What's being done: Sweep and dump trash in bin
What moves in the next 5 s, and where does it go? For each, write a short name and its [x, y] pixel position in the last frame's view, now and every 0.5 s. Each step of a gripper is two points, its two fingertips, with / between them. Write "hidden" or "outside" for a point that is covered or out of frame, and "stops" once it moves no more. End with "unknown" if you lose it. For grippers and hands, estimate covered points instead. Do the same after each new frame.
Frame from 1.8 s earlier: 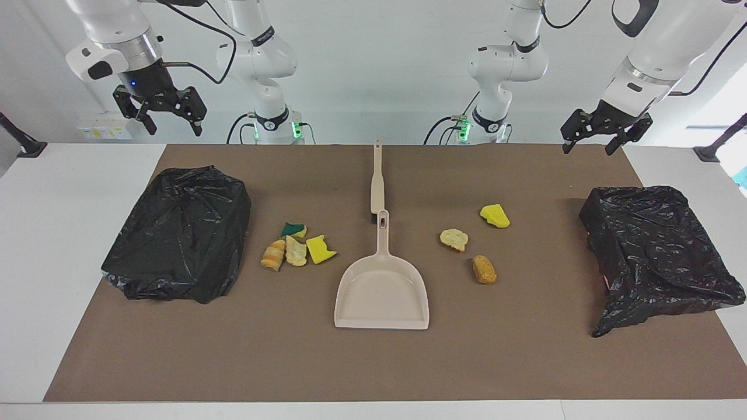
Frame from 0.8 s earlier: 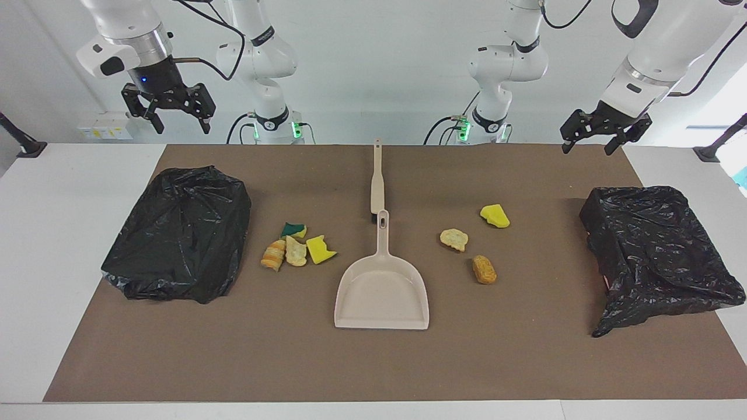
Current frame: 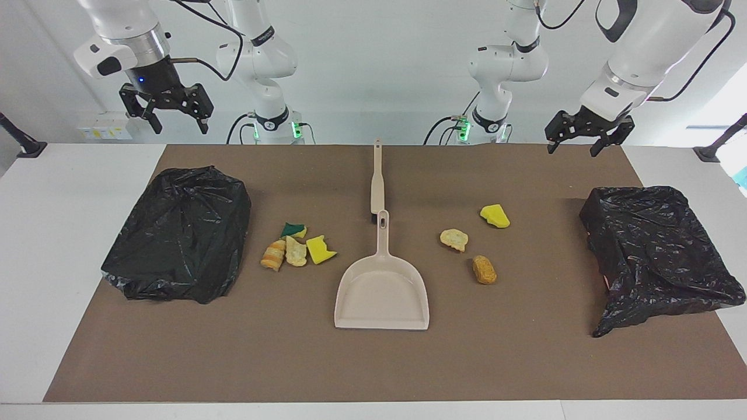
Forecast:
beige hand brush: [377, 186] [377, 186] [377, 186] [377, 186] [377, 186] [377, 186] [377, 186] [380, 187] [398, 194] [422, 203] [475, 197]
robot's left gripper: [554, 150]/[594, 152] [505, 153]/[543, 157] [458, 147]/[494, 152] [408, 151]/[441, 155] [372, 160]/[401, 163] [364, 158]/[392, 161] [365, 164]/[383, 165] [373, 167]/[380, 168] [392, 171]/[400, 170] [433, 185]/[440, 183] [470, 181]/[476, 175]
robot's right gripper: [161, 131]/[203, 131] [166, 130]/[209, 130] [167, 128]/[209, 128] [167, 128]/[209, 128] [166, 128]/[209, 128] [166, 128]/[208, 128] [165, 128]/[208, 128] [165, 128]/[208, 128] [165, 128]/[208, 128] [177, 131]/[218, 131] [237, 170]/[277, 170]

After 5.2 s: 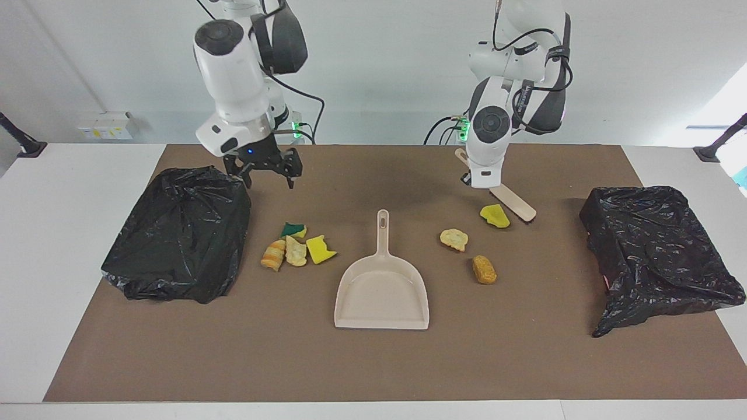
beige dustpan: [382, 286] [382, 286] [382, 286] [382, 286] [382, 286] [383, 286] [380, 259] [379, 237] [389, 232] [398, 231] [407, 229]
beige hand brush: [502, 191] [511, 187] [496, 197] [489, 208] [497, 221] [505, 230] [506, 235] [504, 236] [502, 237] [500, 237] [485, 235]
yellow sponge chunk: [495, 216] [495, 216] [491, 220] [479, 229] [476, 238] [478, 238] [479, 238] [479, 238] [479, 238] [478, 237] [466, 231]
robot's left gripper: [483, 175]/[489, 169] [481, 175]/[487, 170] [469, 186]/[476, 183] [470, 195]/[477, 192] [493, 199]/[501, 197] [494, 206]/[502, 205] [494, 208]/[502, 208] [493, 210]/[501, 210] [492, 210]/[500, 210] [488, 213]/[496, 213] [450, 203]/[458, 203]
robot's right gripper: [264, 195]/[302, 196] [341, 223]/[375, 227] [362, 232]/[395, 232] [361, 235]/[393, 235] [372, 237]/[383, 237] [364, 240]/[374, 236] [331, 208]/[339, 201] [335, 211]/[340, 203] [348, 212]/[352, 204] [360, 209]/[364, 201] [360, 209]/[364, 201]

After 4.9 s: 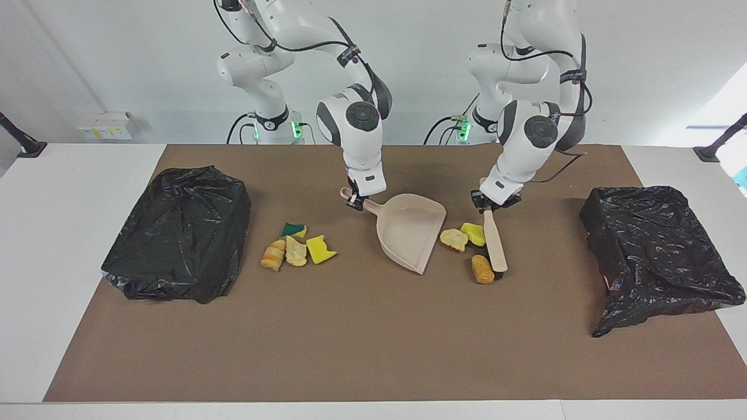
beige dustpan: [407, 229] [407, 229] [407, 229] [407, 229] [407, 229] [407, 229] [407, 229] [407, 229] [406, 231] [388, 240] [318, 226]
beige hand brush: [493, 237] [455, 226] [435, 211] [450, 220] [468, 244] [434, 218] [426, 207] [458, 217] [492, 231] [497, 234] [461, 219]
yellow sponge chunk: [474, 233] [434, 223] [411, 212] [411, 212] [411, 212] [410, 212] [409, 210] [409, 211] [411, 213] [394, 222] [330, 205]
pale bread piece: [454, 239] [431, 243] [413, 237] [413, 237] [413, 237] [408, 235] [402, 232] [403, 231] [403, 233] [382, 242] [312, 225]
brown bread roll: [482, 270] [446, 263] [436, 265] [441, 264] [437, 263] [421, 259] [419, 258] [419, 258] [417, 260] [394, 271] [318, 254]
robot's left gripper: [460, 206]/[468, 206] [419, 191]/[427, 192] [436, 187]/[444, 187] [470, 215]/[478, 215] [441, 208]/[449, 209] [439, 195]/[447, 196] [420, 176]/[428, 178] [453, 188]/[462, 188] [483, 203]/[492, 201] [480, 208]/[488, 206] [447, 195]/[455, 193]
robot's right gripper: [360, 209]/[364, 201] [360, 209]/[364, 201] [360, 209]/[364, 201] [359, 209]/[364, 201] [359, 209]/[364, 201] [359, 209]/[364, 201] [359, 209]/[364, 201] [359, 209]/[364, 201] [359, 209]/[364, 201] [339, 215]/[346, 208] [272, 207]/[280, 198]

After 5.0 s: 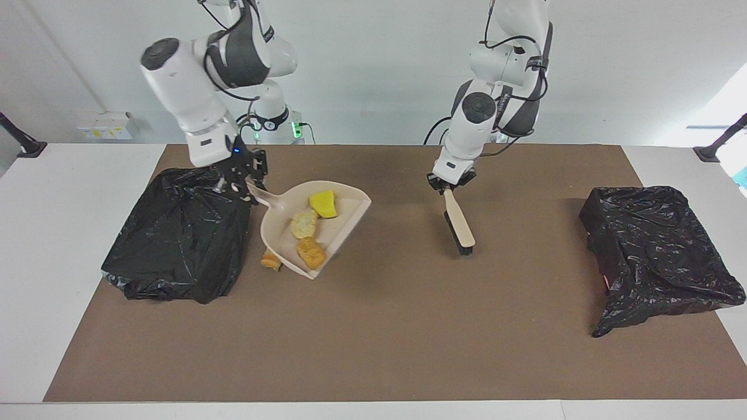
beige dustpan: [310, 224] [189, 192] [170, 185] [155, 188] [145, 188] [142, 187] [146, 186] [142, 181] [140, 178] [158, 178] [196, 183]
beige hand brush: [458, 217] [416, 196] stops
yellow sponge chunk: [323, 203] [208, 174] [186, 167] [167, 172] [157, 171] [158, 173] [166, 174] [174, 179] [183, 185] [188, 189] hidden
pale bread piece: [305, 223] [174, 194] [153, 186] [144, 189] [163, 196] [204, 213] [209, 224] stops
brown bread roll: [310, 252] [168, 218] [149, 209] [144, 212] [152, 215] [158, 216] [166, 221] [174, 228] [180, 233] stops
robot's left gripper: [441, 193]/[449, 191] [402, 177]/[410, 176] [400, 174]/[416, 171] [408, 186]/[434, 179] [447, 209]/[477, 203] [515, 206]/[549, 203] [549, 189]/[586, 189] stops
robot's right gripper: [261, 205]/[270, 196] [146, 178]/[156, 169] [102, 165]/[111, 156] [84, 170]/[91, 161] [74, 169]/[79, 158] [72, 169]/[76, 158] [80, 161]/[85, 150] [83, 155]/[88, 144] [92, 141]/[99, 131] [83, 114]/[94, 106] [140, 126]/[153, 121]

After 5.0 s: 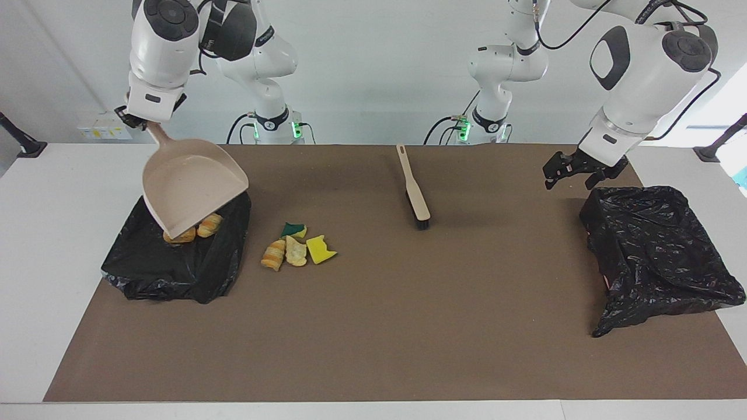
beige dustpan: [193, 182] [263, 210] [324, 236] [397, 270] [421, 284] stops
robot's left gripper: [551, 186]/[588, 185] [551, 186]/[588, 185] [551, 185]/[588, 185] [550, 185]/[588, 185] [550, 185]/[587, 184] [548, 184]/[586, 184] [543, 188]/[581, 188] [506, 209]/[543, 212] [441, 226]/[476, 231] [405, 224]/[438, 229] [406, 227]/[429, 229]
robot's right gripper: [135, 125]/[148, 119] [230, 152]/[243, 149] [331, 190]/[343, 190] [406, 225]/[417, 225] [411, 233]/[422, 233] [409, 231]/[432, 229] [390, 189]/[423, 183] [374, 157]/[402, 147] [385, 165]/[410, 154] [393, 166]/[417, 155] [401, 166]/[409, 163]

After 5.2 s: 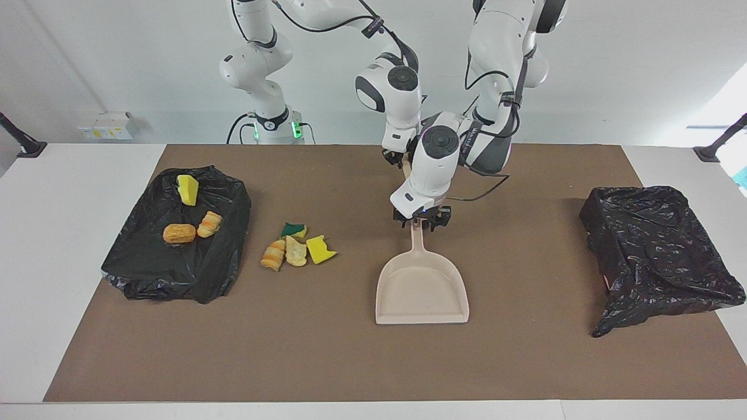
beige dustpan: [421, 284] [438, 293] [452, 285] [461, 281] [450, 270] [424, 250] [404, 236] [395, 232] [387, 230] stops
beige hand brush: [414, 192] [402, 185] [335, 182] [266, 214] [266, 233] [286, 228] [310, 218] [339, 206] [343, 196] [324, 209] [316, 228]
striped croissant piece: [273, 254] [273, 254] [273, 254] [273, 254] [278, 253] [294, 247] [315, 240] [336, 236] [345, 234] stops
pale bread piece: [295, 251] [295, 251] [295, 251] [295, 251] [297, 250] [309, 245] [331, 238] [356, 230] [366, 227] stops
notched yellow sponge piece: [320, 250] [320, 250] [320, 250] [320, 250] [320, 250] [331, 248] [351, 246] [377, 242] [389, 240] stops
green and yellow sponge piece: [294, 231] [294, 231] [294, 231] [294, 231] [294, 231] [304, 226] [324, 218] [347, 213] [360, 210] hidden [299, 229]
robot's left gripper: [411, 231]/[424, 232] [438, 238]/[449, 239] [463, 225]/[475, 228] [493, 225]/[503, 232] [498, 227]/[506, 235] [465, 216]/[470, 225] [449, 207]/[453, 215] [442, 203]/[445, 211] [432, 208]/[435, 216] stops
robot's right gripper: [402, 166]/[409, 163] [387, 153]/[395, 150] [329, 137]/[338, 136] [264, 179]/[274, 180] [266, 200]/[275, 201] [286, 195]/[295, 195] [312, 190]/[321, 190] [346, 180]/[355, 179] [334, 160]/[343, 159] [293, 190]/[302, 188] [332, 191]/[341, 189]

